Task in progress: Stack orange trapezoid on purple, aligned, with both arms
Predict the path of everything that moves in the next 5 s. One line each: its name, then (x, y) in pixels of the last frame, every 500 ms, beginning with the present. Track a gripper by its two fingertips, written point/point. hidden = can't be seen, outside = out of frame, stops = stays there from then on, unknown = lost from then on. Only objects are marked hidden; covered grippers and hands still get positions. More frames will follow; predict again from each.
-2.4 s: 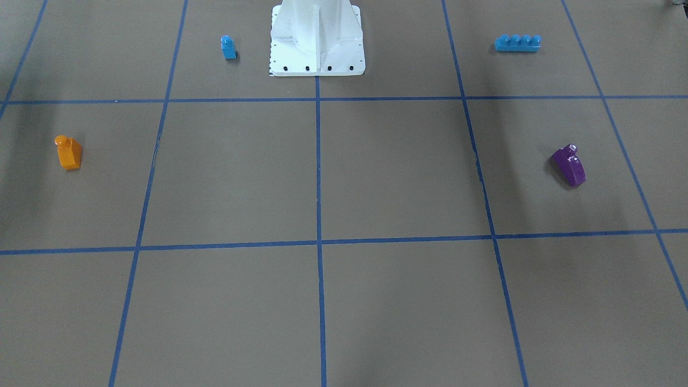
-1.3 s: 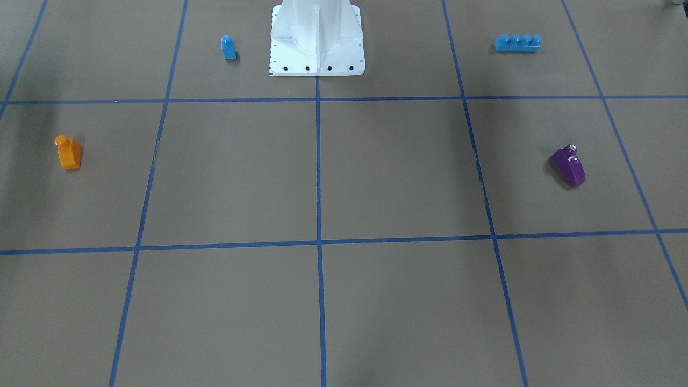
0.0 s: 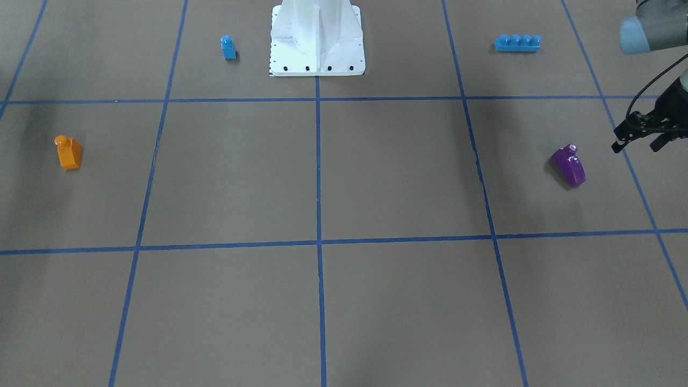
purple trapezoid block: (569, 167) (570, 167) (572, 167) (561, 171) (534, 180) (489, 183) (421, 180) (353, 176) (322, 175) stops
robot's left gripper: (653, 149)/(617, 150) (596, 149)/(564, 153) (584, 152)/(557, 156) (570, 159)/(559, 160) (551, 164)/(539, 164) (492, 181)/(479, 180) (414, 175)/(401, 173) (345, 165)/(331, 164) (326, 170)/(313, 169) stops

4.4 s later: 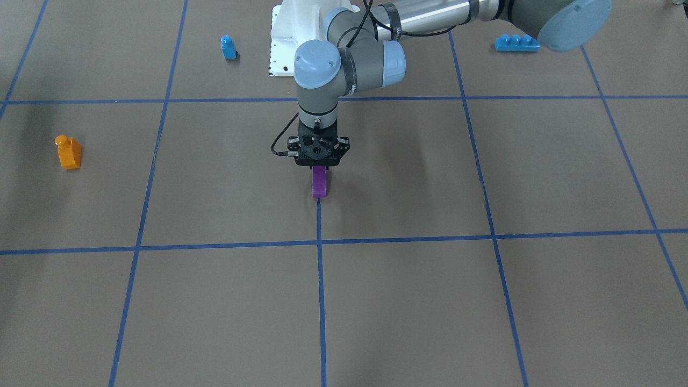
orange trapezoid block: (69, 153) (69, 153) (69, 153) (69, 153) (69, 153) (69, 153) (69, 153) (69, 153) (72, 153) (78, 154) (129, 174)
robot's left gripper: (327, 170)/(313, 170) (326, 170)/(313, 170) (327, 170)/(312, 169) (334, 166)/(303, 165) (396, 136)/(357, 130) (466, 131)/(426, 122) stops
robot's right gripper: outside outside outside outside outside (37, 150)/outside (69, 147)/(31, 153) (80, 148)/(48, 153) (81, 149)/(61, 152) (85, 149)/(71, 152) (128, 174)/(114, 177)

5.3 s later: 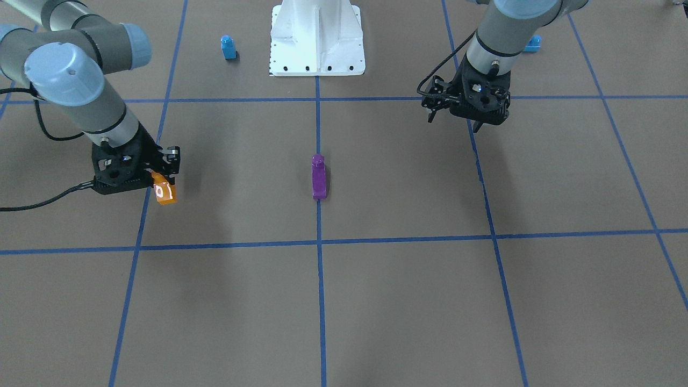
orange trapezoid block: (163, 188) (257, 177) (324, 170) (323, 169) (317, 167) (315, 166) (316, 165) (318, 164) (318, 165) stops
robot's left gripper: (474, 131)/(433, 122) (522, 138)/(480, 126) (539, 140)/(497, 127) (539, 140)/(497, 127) stops
robot's right gripper: (172, 182)/(156, 185) (296, 173)/(280, 173) (334, 166)/(319, 167) (331, 166)/(316, 166) (323, 166)/(308, 166) (323, 163)/(308, 164) (324, 163)/(310, 163) (325, 161)/(311, 161) (325, 161)/(311, 161) (325, 161)/(311, 161) (323, 167)/(309, 167)

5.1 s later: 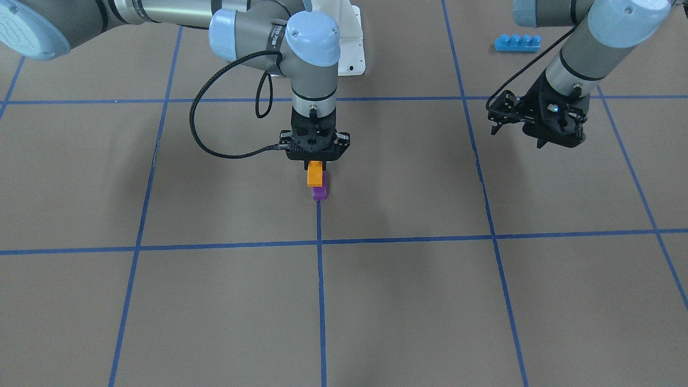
orange trapezoid block: (315, 170) (314, 162) (313, 156) (314, 156) (314, 158) (315, 158) (316, 158) (315, 158) (318, 161) stops

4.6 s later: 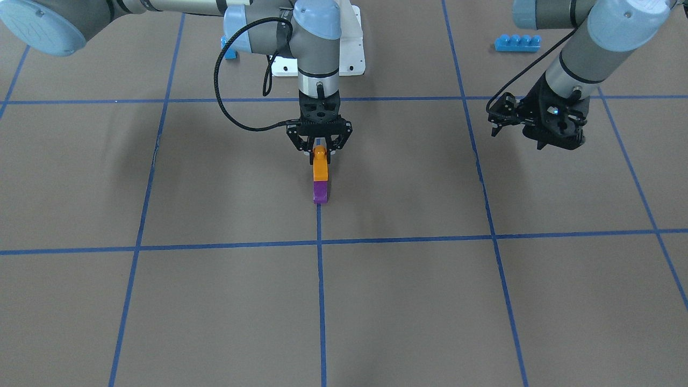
robot's left gripper: (538, 146)/(496, 134) (538, 146)/(496, 134) (538, 146)/(496, 134) (538, 146)/(496, 134) (538, 146)/(496, 134) (541, 146)/(499, 135) (585, 143)/(541, 136) (651, 145)/(604, 138) outside/(687, 140) outside outside
robot's right gripper: (328, 163)/(314, 164) (324, 165)/(310, 165) (323, 165)/(309, 165) (323, 166)/(310, 166) (334, 163)/(299, 164) (321, 174)/(280, 175) (205, 205)/(157, 211) (29, 212)/outside outside outside outside

